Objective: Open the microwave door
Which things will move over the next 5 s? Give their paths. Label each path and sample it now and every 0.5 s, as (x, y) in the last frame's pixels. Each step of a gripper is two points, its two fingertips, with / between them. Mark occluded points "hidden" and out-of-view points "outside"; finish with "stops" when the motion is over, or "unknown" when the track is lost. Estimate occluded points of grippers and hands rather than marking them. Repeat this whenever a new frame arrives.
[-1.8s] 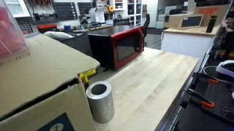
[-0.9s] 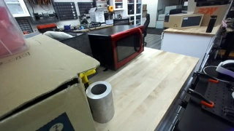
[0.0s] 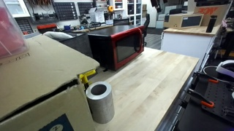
gripper: (165, 3)/(160, 12) (164, 5)/(159, 13) (161, 20)/(156, 28) (157, 26)/(153, 33) (153, 28)/(149, 34) (150, 33)/(146, 39) (147, 31)/(142, 37) (145, 35)/(142, 39) (143, 36)/(141, 38) (143, 37)/(142, 39) (147, 45)/(146, 47)

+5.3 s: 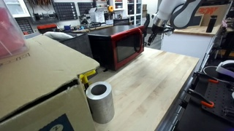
red microwave door: (128, 46) (128, 46) (128, 46) (128, 46) (128, 46) (128, 46) (128, 46) (128, 48) (130, 49) (132, 50) (133, 51)
gripper: (151, 42)/(149, 45) (154, 35)/(150, 40) (146, 36)/(141, 41) (141, 36)/(136, 41) (141, 38)/(138, 41) (140, 39)/(139, 40) (140, 40)/(139, 40) (140, 41)/(140, 41) (143, 42)/(143, 42) (152, 45)/(152, 45) (159, 54)/(158, 57)

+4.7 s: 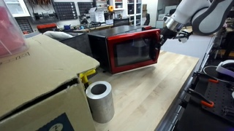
gripper: (156, 49)/(155, 51) (159, 54)/(158, 59) (159, 51)/(159, 58) (159, 47)/(160, 54) (158, 43)/(158, 49) (163, 36)/(161, 42) (169, 35)/(166, 41) (170, 35)/(165, 39) (168, 34)/(159, 36) (164, 18)/(153, 16) (155, 3)/(144, 0)

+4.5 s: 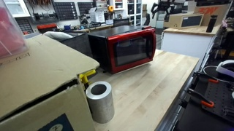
red microwave door: (131, 50) (131, 50) (131, 50) (132, 50) (132, 50) (133, 51) (138, 54) (140, 55) (139, 54) (137, 53) (135, 52)
gripper: (164, 19)/(153, 18) (156, 2)/outside (144, 18)/(133, 17) (146, 22)/(134, 21) (149, 32)/(139, 33) (148, 36)/(139, 37) (149, 33)/(140, 33) (152, 32)/(144, 35) (152, 33)/(144, 37) (150, 33)/(142, 38) (149, 35)/(143, 38)

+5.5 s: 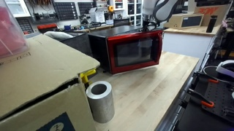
red microwave door: (135, 51) (135, 51) (136, 51) (136, 50) (137, 50) (138, 51) (140, 52) (144, 56) (143, 63) stops
gripper: (148, 36)/(143, 38) (148, 35)/(143, 38) (147, 35)/(143, 37) (147, 34)/(143, 36) (142, 36)/(139, 37) (142, 35)/(142, 35) (143, 37)/(143, 37) (137, 42)/(137, 42) (140, 46)/(140, 46) (144, 45)/(144, 45) (149, 41)/(146, 43)

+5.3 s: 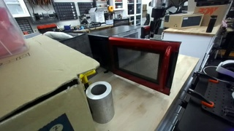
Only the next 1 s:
gripper: (156, 34)/(152, 37) (156, 22)/(151, 24) (154, 15)/(149, 17)

